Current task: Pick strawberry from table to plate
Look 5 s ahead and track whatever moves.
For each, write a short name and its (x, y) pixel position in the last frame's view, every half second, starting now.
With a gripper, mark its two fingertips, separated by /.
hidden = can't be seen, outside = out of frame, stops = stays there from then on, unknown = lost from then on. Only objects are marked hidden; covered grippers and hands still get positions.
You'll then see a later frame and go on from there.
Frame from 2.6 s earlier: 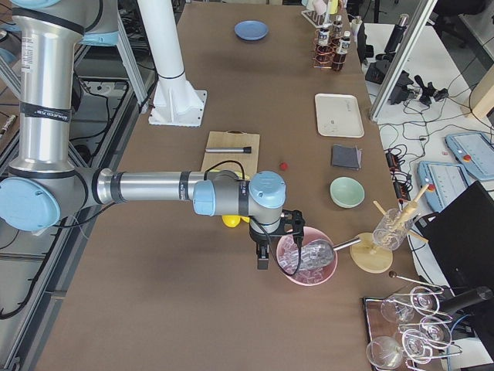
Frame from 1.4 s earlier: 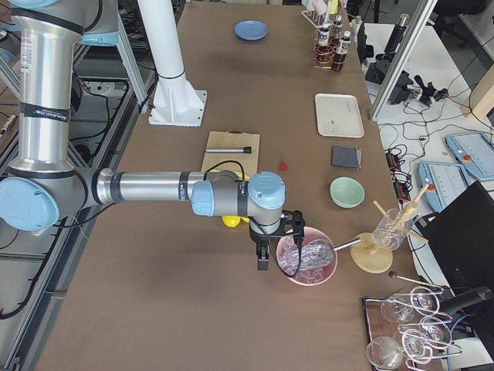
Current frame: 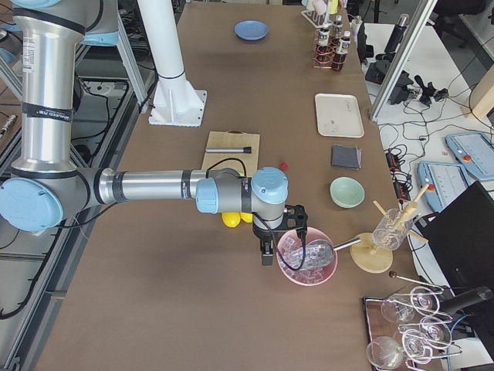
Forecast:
blue plate: (251, 30) (251, 30) (251, 30) (251, 30) (251, 30) (251, 30) (258, 31) (264, 33) (271, 55) (278, 77) (282, 94)
robot's left gripper: outside (267, 2)/(263, 5) (261, 9)/(258, 14) (257, 16)/(254, 20) (256, 22)/(253, 25) (255, 25)/(252, 27) (254, 28)/(254, 28) (268, 26)/(268, 26) (284, 29)/(284, 29) (285, 62)/(285, 63) (282, 87)/(282, 87)

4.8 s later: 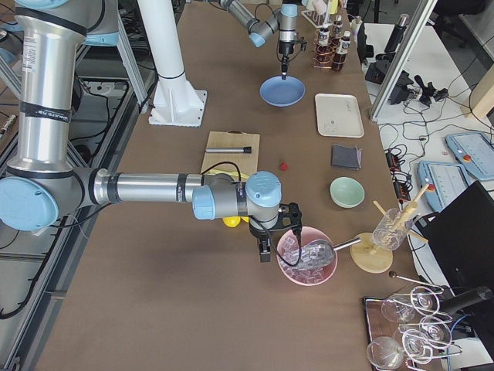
blue plate: (283, 91) (280, 99) (278, 106) stops
robot's left gripper: (283, 80)/(283, 80) (280, 93)/(280, 93) (282, 90)/(281, 92) (293, 56)/(291, 60) (294, 21)/(290, 25) (282, 2)/(280, 7) outside/(278, 4) stops
robot's right gripper: (261, 230)/(264, 257) (261, 230)/(264, 257) (265, 229)/(270, 255) (281, 218)/(289, 241) (295, 175)/(300, 195) (294, 158)/(298, 176) (287, 156)/(289, 171) (283, 158)/(285, 172) (283, 160)/(285, 170) (287, 153)/(288, 158) (291, 123)/(291, 128)

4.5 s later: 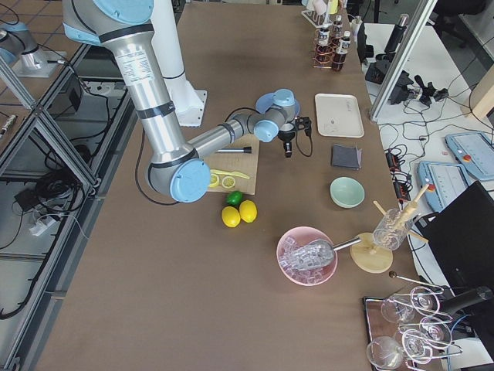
robot's right gripper: (288, 151)/(289, 156) (291, 120)/(290, 126) (285, 105)/(283, 110) (279, 107)/(278, 111) (277, 108)/(276, 112) (282, 102)/(279, 114) (306, 118)/(305, 132) (325, 167)/(329, 185) (314, 219)/(322, 242) (291, 252)/(298, 278) (286, 254)/(289, 281)

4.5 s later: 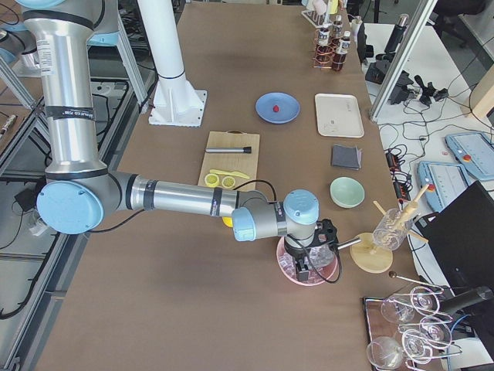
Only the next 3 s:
robot's right gripper: (290, 253)/(296, 279) (286, 254)/(288, 281) (284, 255)/(285, 282) stops

